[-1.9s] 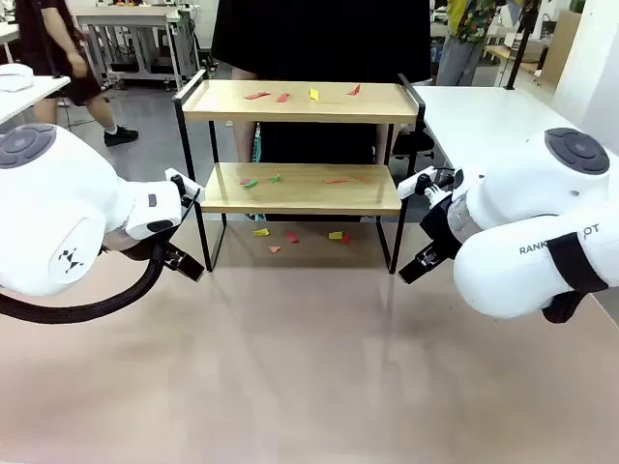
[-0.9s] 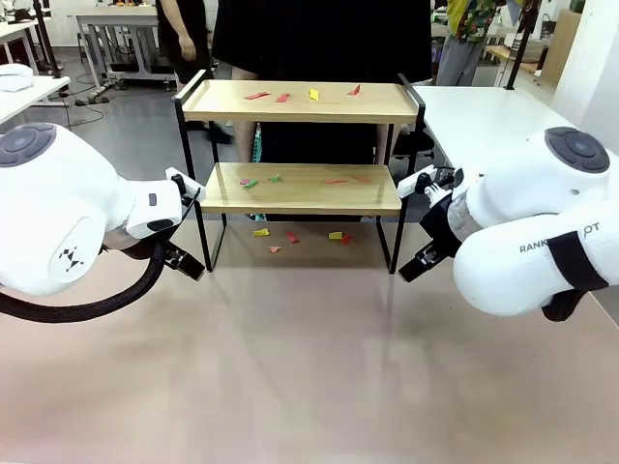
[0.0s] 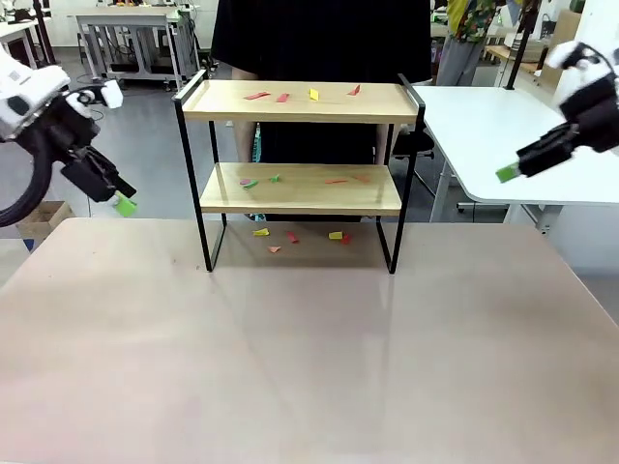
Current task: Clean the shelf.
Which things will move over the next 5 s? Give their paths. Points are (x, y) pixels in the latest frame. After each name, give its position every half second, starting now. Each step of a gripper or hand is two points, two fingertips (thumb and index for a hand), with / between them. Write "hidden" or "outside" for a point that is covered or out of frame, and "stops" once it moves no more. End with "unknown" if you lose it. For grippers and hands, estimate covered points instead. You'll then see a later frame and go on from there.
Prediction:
turquoise microfiber duster: (257, 150) (257, 150) (257, 150) (257, 150) (257, 150) (257, 150) (256, 150) (233, 140) (166, 121) (163, 114) (161, 110)
hand on the left: (254, 184)/(248, 196) (254, 184)/(248, 196) (254, 184)/(248, 196) (254, 184)/(248, 196) (254, 184)/(247, 196) (253, 184)/(246, 196) (252, 184)/(245, 196) (227, 161)/(218, 173) (164, 108)/(146, 121) (156, 109)/(139, 126) (153, 105)/(135, 125)
robot's left gripper: (132, 215)/(133, 197) (118, 222)/(130, 201) (117, 223)/(130, 202) (73, 205)/(96, 185) (62, 189)/(86, 167) (67, 190)/(89, 168) stops
robot's right gripper: (518, 160)/(499, 177) (542, 170)/(537, 189) (543, 171)/(538, 192) (587, 153)/(589, 172) (604, 160)/(608, 177) (610, 158)/(612, 173) stops

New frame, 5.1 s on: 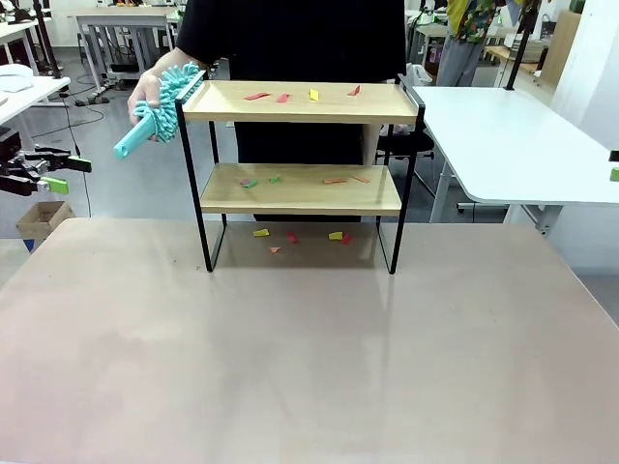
hand on the left: (153, 104)/(134, 124) (152, 101)/(133, 118) (148, 96)/(129, 113) (150, 97)/(131, 114) (153, 97)/(135, 114) (156, 97)/(139, 114) (158, 99)/(141, 115) (158, 99)/(140, 115) (158, 99)/(139, 114) (168, 113)/(151, 130) (180, 130)/(166, 150)
hand on the right: (363, 179)/(367, 192) (372, 179)/(376, 192) (374, 179)/(378, 192) (375, 179)/(378, 192) (376, 179)/(379, 192) (377, 179)/(381, 192) stops
robot's left gripper: (68, 190)/(90, 169) (40, 134)/(61, 118) (24, 75)/(18, 69) (55, 94)/(29, 87) (67, 85)/(37, 73) (124, 102)/(84, 84) (156, 130)/(117, 107) (151, 145)/(119, 129) (137, 140)/(128, 137) (133, 141)/(126, 139) (127, 146)/(121, 144)

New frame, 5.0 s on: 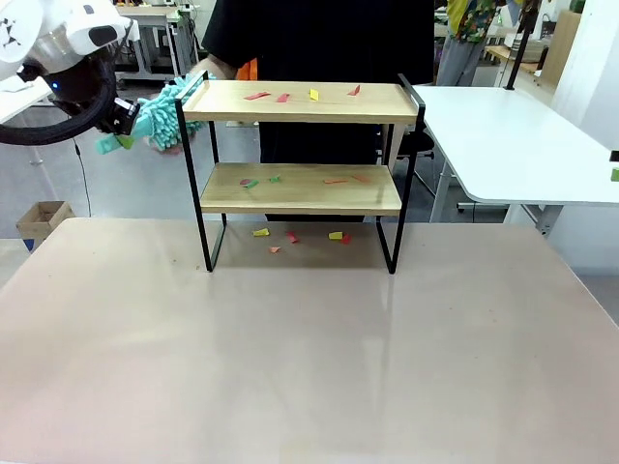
turquoise microfiber duster: (156, 119) (156, 121) (126, 120) (76, 145) (67, 209) (58, 272) (57, 285) stops
hand on the left: (180, 130)/(166, 150) (252, 167)/(246, 180) (257, 174)/(253, 188) (256, 176)/(251, 189) (256, 176)/(251, 189) (255, 176)/(251, 189) (255, 176)/(251, 189) (255, 176)/(251, 189) (248, 176)/(243, 189) (240, 176)/(235, 189) (239, 176)/(234, 189)
hand on the right: (381, 179)/(385, 192) (380, 179)/(383, 192) (376, 179)/(380, 192) (375, 179)/(379, 192) (375, 179)/(379, 192) (374, 179)/(378, 192) (374, 179)/(378, 192) (345, 81)/(333, 83) (330, 68)/(316, 70) (323, 80)/(310, 84) (323, 80)/(309, 84)
robot's left gripper: (127, 146)/(121, 144) (128, 146)/(122, 144) (116, 147)/(110, 145) outside outside outside outside stops

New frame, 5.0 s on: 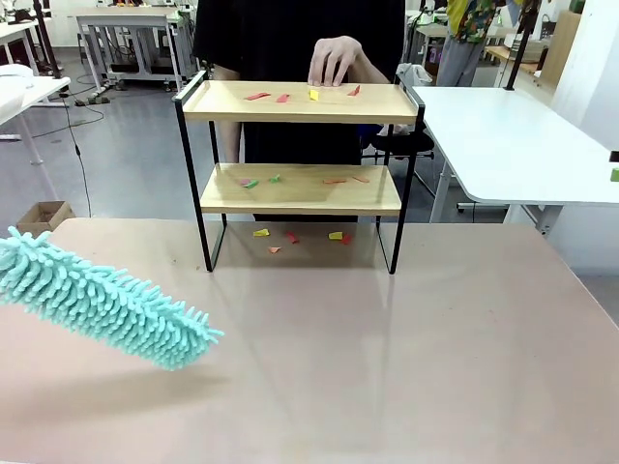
turquoise microfiber duster: (60, 285) (95, 189) (198, 24) (267, 10) (291, 2) (354, 13) (361, 26) (382, 56) (388, 77) (385, 89) (362, 91)
hand on the left: (239, 176)/(234, 189) outside (250, 176)/(245, 189) stops
hand on the right: (323, 80)/(309, 84) (323, 80)/(309, 84) outside (374, 171)/(377, 184) (371, 179)/(374, 192) stops
robot's left gripper: outside outside (40, 15)/(39, 14) (197, 13)/(189, 12) (214, 8)/(206, 7) (329, 34)/(319, 34) (357, 37)/(347, 38) (395, 76)/(386, 77) (400, 101)/(391, 101) (400, 111)/(392, 112) (383, 114)/(374, 115)

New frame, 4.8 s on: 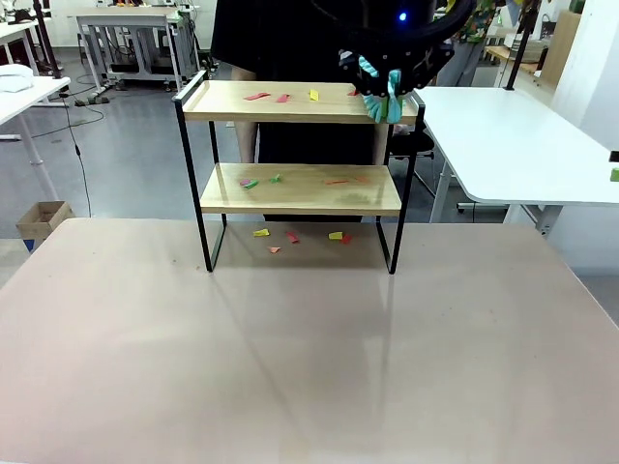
turquoise microfiber duster: (383, 91) (331, 91) (251, 89) (196, 75) (187, 61) (224, 36) (213, 82) (160, 180) (114, 268) (97, 310) (100, 308)
long red paper scrap: (256, 96) (256, 96) (214, 96) (184, 196) (204, 255) (223, 262) hidden hidden hidden (223, 262) (223, 262)
pinkish-red paper scrap: (282, 98) (282, 98) (221, 99) (226, 153) (237, 180) stops
yellow paper scrap: (313, 94) (298, 94) hidden (232, 186) stops
small red paper scrap: (353, 92) hidden hidden (222, 170) stops
robot's left gripper: (397, 112)/(389, 113) (345, 112)/(337, 112) (257, 110)/(249, 109) (175, 94)/(166, 92) (174, 81)/(164, 79) (204, 37)/(194, 37) (138, 74)/(134, 75) (14, 165)/(15, 164) outside outside outside

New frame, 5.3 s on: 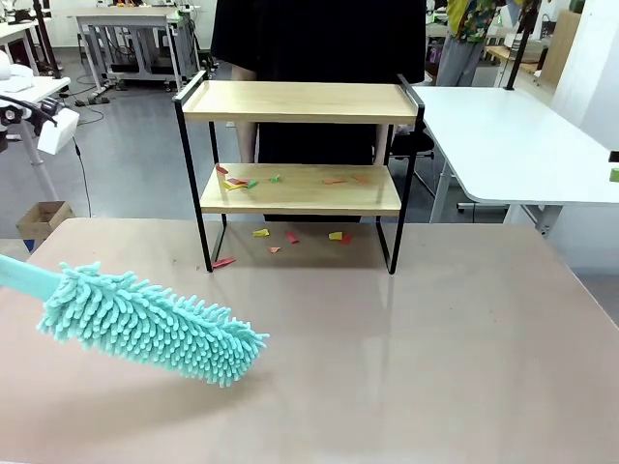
turquoise microfiber duster: (100, 308) (100, 308) (100, 308) (100, 308) (103, 307) (133, 290) (224, 220) (289, 179) (314, 188) (346, 189) (368, 183)
hand on the left: (254, 176)/(250, 189) (254, 176)/(249, 189) (249, 176)/(244, 189) (237, 176)/(232, 189) (240, 176)/(236, 189) (252, 176)/(247, 189) outside outside outside outside outside
hand on the right: (373, 175)/(376, 188) (303, 149)/(290, 146) (269, 164)/(257, 169) (268, 163)/(255, 168) (270, 158)/(257, 162) (299, 138)/(287, 137) outside outside outside outside outside
robot's left gripper: outside outside outside outside outside outside (126, 201)/(124, 200) (246, 206)/(239, 205) (264, 209)/(256, 207) (315, 216)/(306, 215) (352, 212)/(343, 212)

